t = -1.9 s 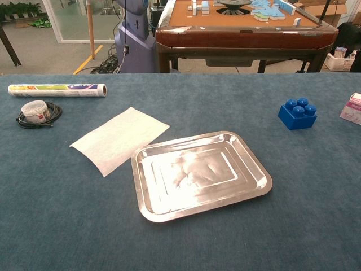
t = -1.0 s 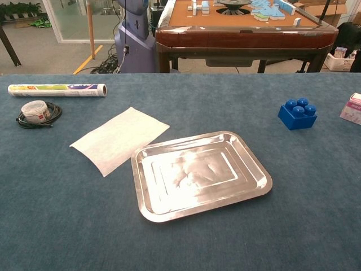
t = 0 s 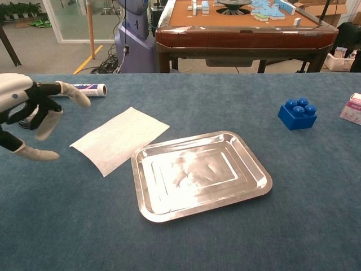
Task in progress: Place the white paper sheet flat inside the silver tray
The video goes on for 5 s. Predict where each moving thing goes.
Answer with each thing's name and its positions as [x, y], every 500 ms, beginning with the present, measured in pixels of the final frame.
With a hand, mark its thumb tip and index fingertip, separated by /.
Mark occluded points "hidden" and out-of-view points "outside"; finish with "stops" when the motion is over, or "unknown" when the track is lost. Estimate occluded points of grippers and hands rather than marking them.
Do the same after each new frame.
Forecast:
white paper sheet: [119, 139] [119, 139] [119, 139] [119, 139] [119, 139] [119, 139] [120, 137] [122, 136] [123, 134] [124, 131] [124, 130]
five-fingered robot hand: [58, 156]/[89, 105] [82, 162]/[110, 122] [93, 167]/[119, 133] [92, 169]/[117, 138] [89, 168]/[111, 140] [88, 166]/[106, 142] [93, 159]/[105, 143] [95, 155]/[104, 144] [95, 149]/[100, 143] [94, 140]/[95, 136] [89, 129]/[90, 125]

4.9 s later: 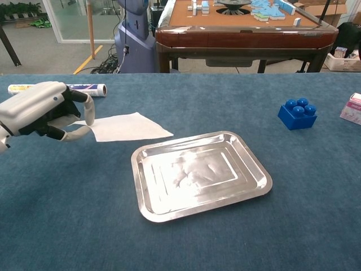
white paper sheet: [124, 128] [127, 140] [133, 153] [143, 168] [155, 176] [167, 175] [179, 173] [190, 173] [198, 174] [204, 174] [208, 172]
five-fingered robot hand: [90, 128]/[90, 124] [88, 132]/[89, 128] [89, 143]/[91, 139] [98, 158]/[100, 154] [109, 170]/[111, 167] [122, 175]/[125, 172] [135, 175]/[138, 172] [145, 175]/[150, 171] [151, 178]/[162, 167] [156, 182]/[172, 162] [164, 182]/[179, 162]

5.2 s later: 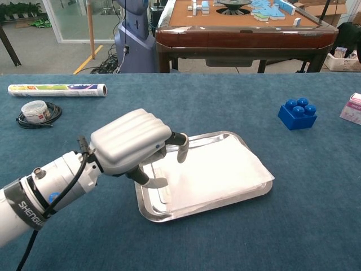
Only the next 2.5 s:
five-fingered robot hand: [166, 182]/[180, 162] [158, 176]/[166, 159] [145, 167]/[154, 148] [107, 148]/[118, 124] [10, 123]/[11, 97] outside

